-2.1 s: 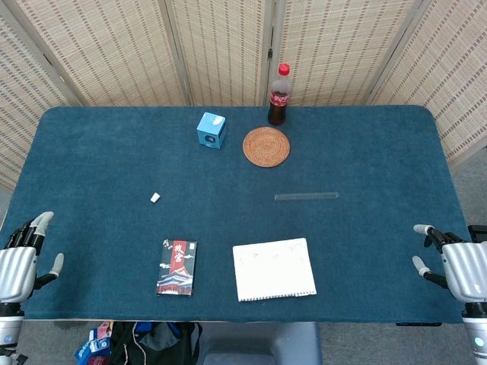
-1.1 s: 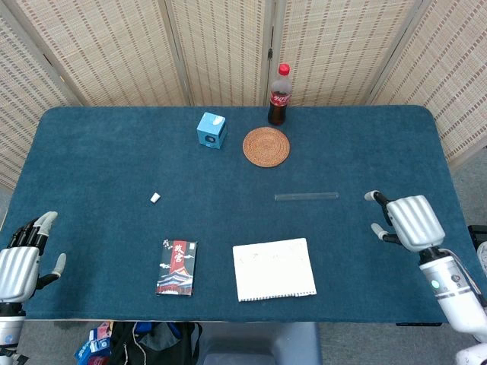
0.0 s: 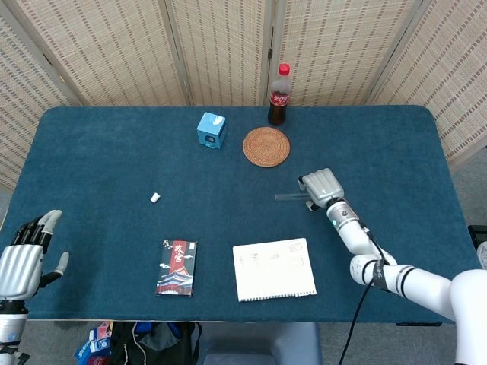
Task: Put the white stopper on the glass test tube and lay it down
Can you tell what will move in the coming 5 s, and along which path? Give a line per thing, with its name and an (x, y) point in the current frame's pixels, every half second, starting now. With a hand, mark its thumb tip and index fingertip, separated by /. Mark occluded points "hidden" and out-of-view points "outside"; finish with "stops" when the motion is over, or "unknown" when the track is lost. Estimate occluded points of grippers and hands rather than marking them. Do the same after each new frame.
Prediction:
glass test tube: (307, 196) (307, 196) (307, 196) (307, 196) (308, 195) (322, 193) (346, 197) (349, 197) (352, 198) stops
left robot hand: (66, 254)/(59, 212) (63, 255)/(56, 214) (64, 255)/(56, 213) (62, 255)/(55, 214) (67, 244)/(63, 204) (93, 211)/(102, 180) (130, 200)/(145, 177) (139, 204)/(152, 182) (146, 208)/(160, 189) (145, 210)/(158, 192) (135, 213)/(149, 196)
right robot hand: (308, 203)/(302, 188) (306, 202)/(301, 190) (304, 202)/(299, 191) (303, 201)/(298, 192) (305, 200)/(300, 191) (318, 199)/(314, 189) (342, 203)/(338, 192) (344, 203)/(340, 192) (347, 205)/(343, 194) stops

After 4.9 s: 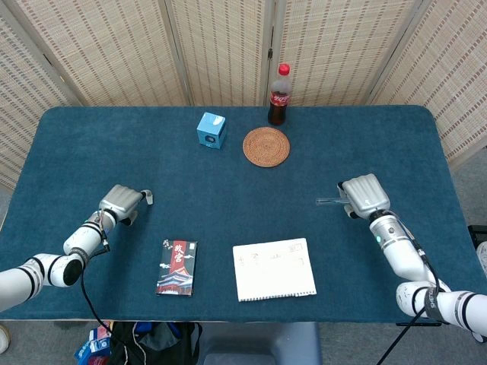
glass test tube: (352, 201) (351, 202) (353, 202) (356, 203) (357, 204) (357, 205) (356, 205) (356, 205) (353, 204) (327, 202) (287, 207)
white stopper: (150, 200) (148, 202) (148, 202) (148, 202) (148, 202) (148, 202) (148, 202) (149, 202) (149, 198) (151, 185) (165, 185)
left robot hand: (136, 212)/(150, 195) (132, 217)/(145, 199) (135, 208)/(148, 181) (140, 207)/(150, 178) (145, 207)/(151, 188) (148, 205)/(151, 193) (147, 205)/(150, 197) (147, 205)/(149, 197) (147, 201)/(149, 192) (149, 190)/(150, 180) (161, 190)/(164, 179)
right robot hand: (346, 206)/(342, 196) (345, 208)/(341, 198) (347, 208)/(343, 198) (350, 209)/(346, 199) (350, 210)/(347, 199) (350, 210)/(347, 200) (349, 210)/(346, 200) (349, 210)/(346, 200) (345, 209)/(342, 199) (316, 207)/(314, 197) (272, 211)/(268, 200)

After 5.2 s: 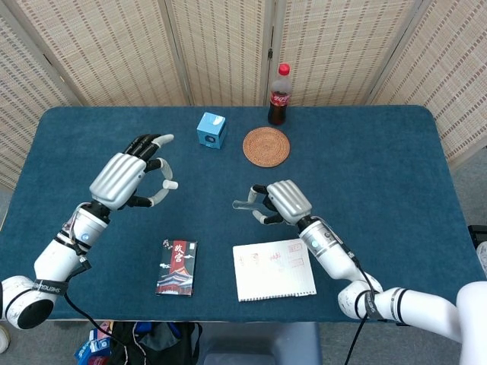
glass test tube: (270, 209) (254, 209) (247, 208) (244, 208) (244, 208) (243, 208) (243, 209) (244, 208) (251, 206) (261, 203) (256, 209)
white stopper: (170, 185) (190, 193) (200, 197) (207, 199) (208, 200) (209, 201) (211, 203) (214, 204) (221, 206) (227, 210) (223, 218)
left robot hand: (166, 190)/(169, 178) (186, 198)/(190, 186) (196, 202)/(200, 190) (202, 205)/(207, 192) (205, 205)/(209, 193) (205, 206)/(210, 194) (207, 208)/(212, 196) (206, 208)/(217, 187) (191, 203)/(209, 167) (167, 199)/(182, 158) (159, 202)/(173, 161)
right robot hand: (255, 212)/(250, 201) (239, 212)/(234, 200) (232, 211)/(228, 199) (229, 211)/(224, 198) (229, 211)/(224, 199) (228, 211)/(223, 199) (226, 212)/(221, 200) (227, 212)/(223, 201) (239, 210)/(235, 200) (254, 209)/(251, 201) (249, 216)/(246, 207)

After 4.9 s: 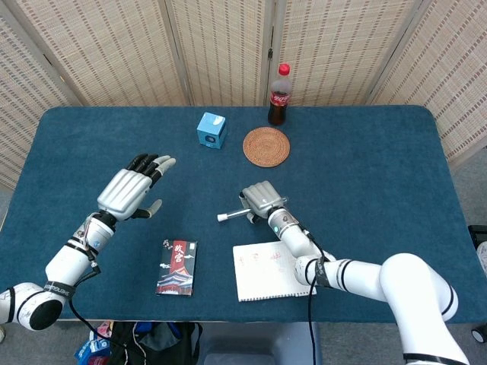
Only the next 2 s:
left robot hand: (160, 202)/(174, 160) (157, 204)/(170, 163) (131, 202)/(139, 161) (88, 207)/(87, 167) (63, 215)/(57, 176)
right robot hand: (249, 215)/(246, 207) (250, 218)/(244, 205) (277, 207)/(270, 189) (341, 206)/(338, 194) (381, 218)/(379, 206)

